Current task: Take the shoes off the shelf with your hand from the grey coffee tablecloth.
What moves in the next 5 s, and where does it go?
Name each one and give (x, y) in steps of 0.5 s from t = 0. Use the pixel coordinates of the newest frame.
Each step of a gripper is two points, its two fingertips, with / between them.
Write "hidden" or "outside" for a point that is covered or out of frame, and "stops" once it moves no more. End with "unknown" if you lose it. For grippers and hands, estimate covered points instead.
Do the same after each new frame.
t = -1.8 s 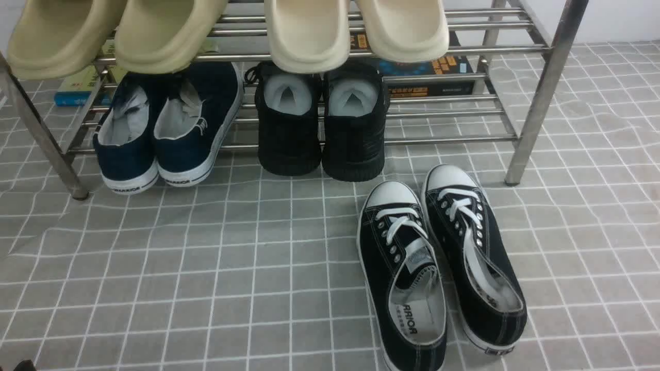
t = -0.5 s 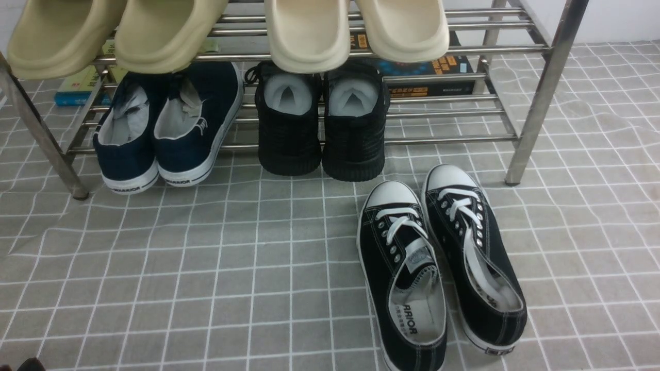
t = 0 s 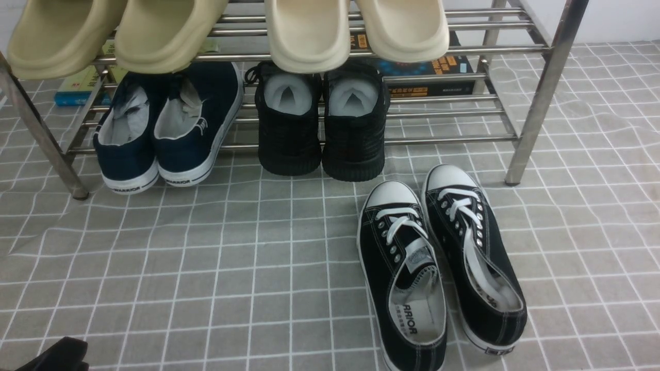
navy slip-on shoe: (132, 131) (132, 131) (132, 131) (132, 131) (133, 130) (135, 129) (136, 129) (136, 132) (117, 187) (105, 240) (105, 270)
robot's left gripper: (73, 369)/(71, 350) (19, 311)/(19, 309) (93, 277)/(97, 272) (79, 169)/(93, 129) (103, 157)/(112, 121) (114, 169)/(122, 142) (116, 169)/(123, 148) (114, 161)/(115, 157) (68, 227)/(70, 223) (59, 301)/(62, 297) (47, 320)/(50, 316)

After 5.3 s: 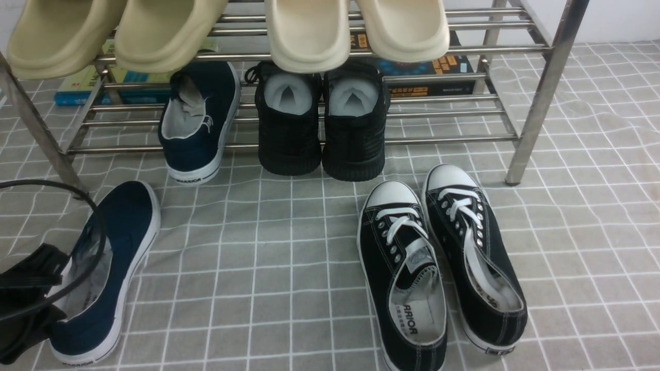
navy slip-on shoe: (198, 120) (198, 120) (198, 120) (198, 120) (198, 120) (177, 121) (195, 174) (171, 245) (168, 273) (171, 278) (171, 279)
robot's left gripper: (44, 326)/(52, 317) (7, 226)/(42, 184) (143, 171)/(166, 134) (154, 174)/(169, 136) (155, 162)/(166, 125) (176, 170)/(179, 163) (182, 217)/(184, 215) (117, 293)/(120, 291) (110, 310)/(117, 306) (73, 271)/(111, 253) (49, 313)/(50, 313)

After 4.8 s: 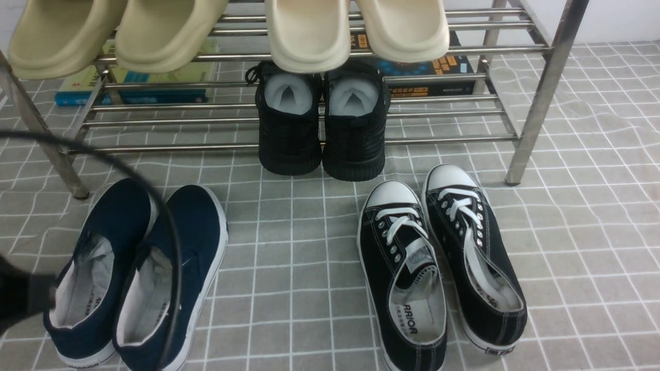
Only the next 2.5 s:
robot's left gripper: (40, 291)/(48, 290) (38, 338)/(38, 338) (38, 368)/(40, 368) outside stops

